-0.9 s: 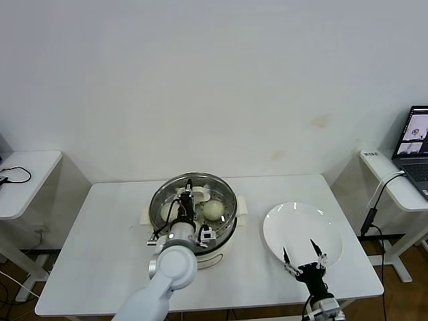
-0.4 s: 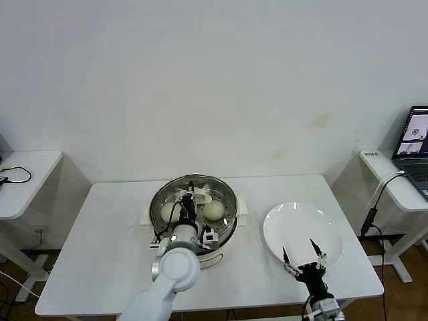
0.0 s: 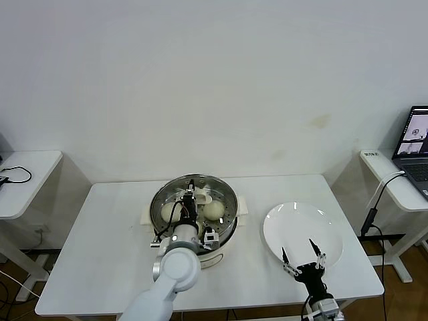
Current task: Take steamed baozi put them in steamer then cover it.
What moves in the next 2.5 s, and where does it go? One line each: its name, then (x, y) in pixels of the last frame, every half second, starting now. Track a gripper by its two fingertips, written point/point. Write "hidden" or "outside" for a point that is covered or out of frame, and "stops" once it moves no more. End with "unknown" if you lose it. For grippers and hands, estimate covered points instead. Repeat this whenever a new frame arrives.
robot's left gripper: (193, 182)/(193, 184) (192, 177)/(194, 190) (181, 182)/(186, 202) (145, 188)/(167, 207) (88, 232)/(123, 236) (79, 261)/(111, 258)
robot's right gripper: (312, 241)/(286, 248) (311, 242)/(285, 249) (310, 244)/(284, 251) (312, 245)/(285, 252) (307, 251)/(281, 259) (306, 257)/(279, 265)

